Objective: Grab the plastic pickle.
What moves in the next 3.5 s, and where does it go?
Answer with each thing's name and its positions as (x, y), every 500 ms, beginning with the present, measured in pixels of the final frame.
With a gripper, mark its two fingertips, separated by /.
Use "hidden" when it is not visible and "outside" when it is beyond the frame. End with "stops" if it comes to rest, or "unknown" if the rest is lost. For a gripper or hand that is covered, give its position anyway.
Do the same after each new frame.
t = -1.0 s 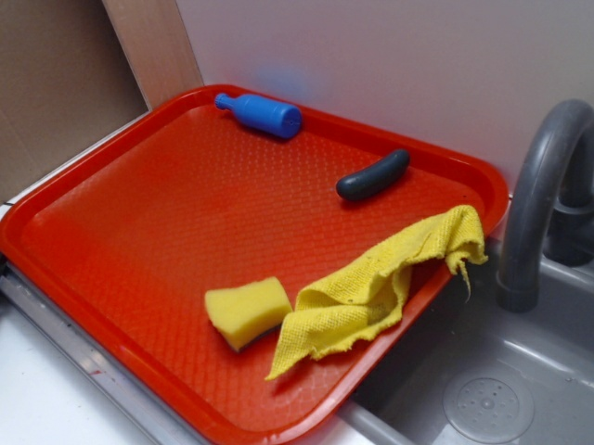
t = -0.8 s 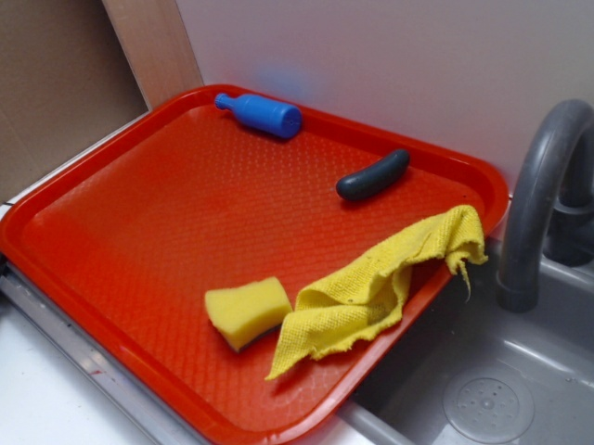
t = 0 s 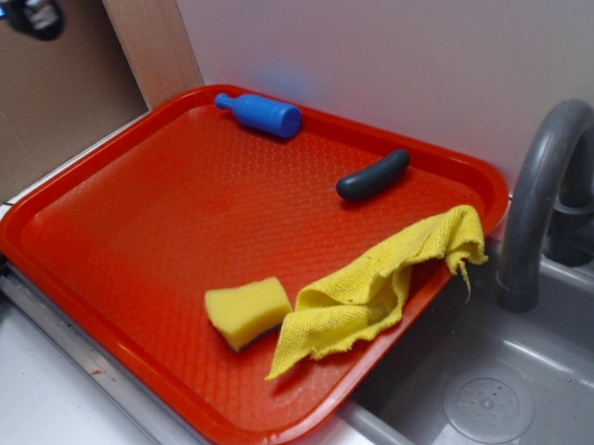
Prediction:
dark green plastic pickle: (374, 178) (374, 178) (374, 178) (383, 178) (382, 179) (345, 162) (226, 70) hidden
robot's right gripper: (8, 19)/(52, 35) (220, 62)/(270, 86) (325, 121)/(377, 151) (363, 179)/(411, 214) (359, 187)/(393, 211) (326, 185)/(356, 206) (209, 84)/(240, 97) outside/(97, 1)

